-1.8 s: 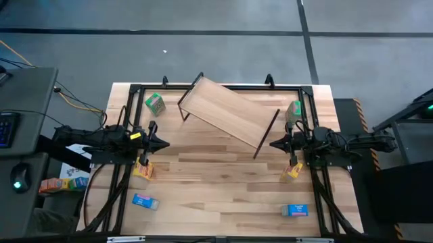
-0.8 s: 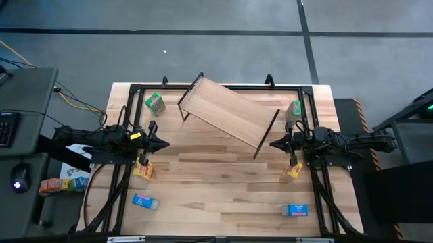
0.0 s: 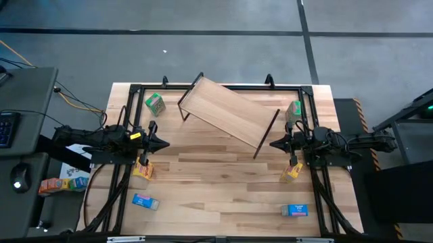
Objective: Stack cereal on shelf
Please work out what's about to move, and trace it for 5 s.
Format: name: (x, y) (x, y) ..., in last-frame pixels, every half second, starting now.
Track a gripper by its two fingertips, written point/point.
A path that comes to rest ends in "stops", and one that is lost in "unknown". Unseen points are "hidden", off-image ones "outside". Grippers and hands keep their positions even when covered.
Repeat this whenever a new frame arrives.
robot's left gripper: (170, 145)/(170, 145) (170, 145)/(170, 145) (170, 145)/(170, 145) (170, 145)/(170, 145) (170, 145)/(170, 145) (169, 144)/(169, 144) (167, 113)/(167, 113) (150, 94)/(156, 98) (144, 92)/(154, 98) (149, 93)/(158, 99) (149, 98)/(159, 103)

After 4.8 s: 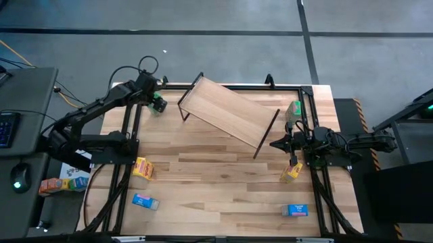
green cereal box: (156, 105) (156, 105) (156, 105) (160, 80) (189, 89) (207, 90) (212, 82) (209, 80) (206, 80) stops
robot's left gripper: (150, 96)/(159, 102) (150, 100)/(159, 106) (152, 102)/(157, 105) (155, 77)/(160, 80) (186, 76)/(188, 81) (202, 84)/(203, 90) (209, 79)/(209, 85) (207, 78)/(208, 84) (204, 77)/(205, 86) (203, 72)/(204, 82) (199, 66)/(203, 75)

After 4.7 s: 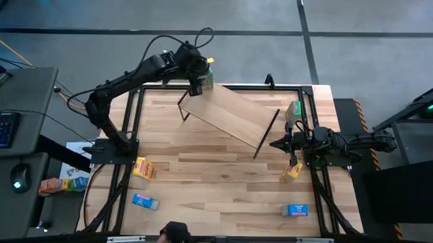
robot's left gripper: (202, 67)/(204, 77) (200, 79)/(201, 82) (199, 83)/(199, 84) (196, 81)/(196, 81) (191, 76)/(191, 76) (189, 80)/(189, 80) (182, 97)/(182, 97) (183, 106)/(183, 106) stops
robot's right gripper: (269, 145)/(269, 145) (269, 144)/(269, 144) (269, 145)/(269, 145) (269, 145)/(269, 145) (269, 145)/(269, 144) (269, 145)/(269, 145) (269, 144)/(269, 144) (289, 121)/(289, 121) (294, 91)/(299, 89) (289, 100)/(302, 100) (289, 106)/(302, 106)

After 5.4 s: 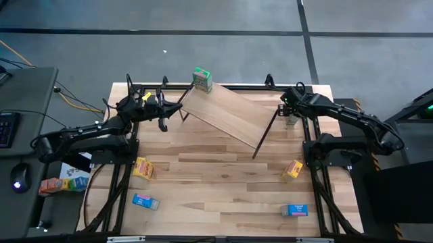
green cereal box: (293, 113) (294, 112) (286, 76) (239, 109) (219, 108) (210, 101) (204, 100) stops
robot's right gripper: (288, 110)/(300, 110) (294, 109)/(297, 109) (288, 74)/(290, 74) (243, 105)/(244, 103) (221, 105)/(222, 102) (213, 99)/(214, 97) (204, 101)/(207, 95) (203, 97)/(207, 89) (223, 101)/(226, 93) (217, 108)/(217, 108) (211, 107)/(211, 107)

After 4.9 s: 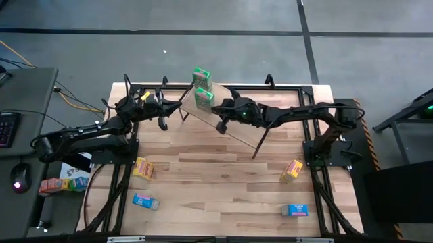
green cereal box: (204, 100) (199, 97) (198, 96) stops
robot's right gripper: (212, 108)/(212, 108) (208, 103)/(208, 103) (206, 101)/(206, 101) (206, 99)/(206, 99) (204, 100)/(204, 100) (216, 102)/(216, 102) (241, 101)/(242, 100) (260, 138)/(266, 132) (289, 164)/(301, 164) (288, 169)/(301, 170) (291, 166)/(304, 168)

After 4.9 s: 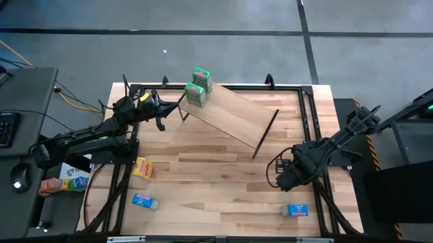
yellow cereal box: hidden hidden hidden hidden (281, 169) (268, 153) (247, 127) (225, 100) (219, 91) stops
robot's right gripper: (292, 167)/(304, 169) (290, 164)/(302, 166) (291, 165)/(303, 167) (286, 169)/(298, 171) (291, 169)/(296, 169) (259, 176)/(262, 173) (222, 115)/(225, 112) (222, 99)/(225, 96) (222, 92)/(224, 89) (221, 94)/(224, 90) (219, 92)/(223, 84)

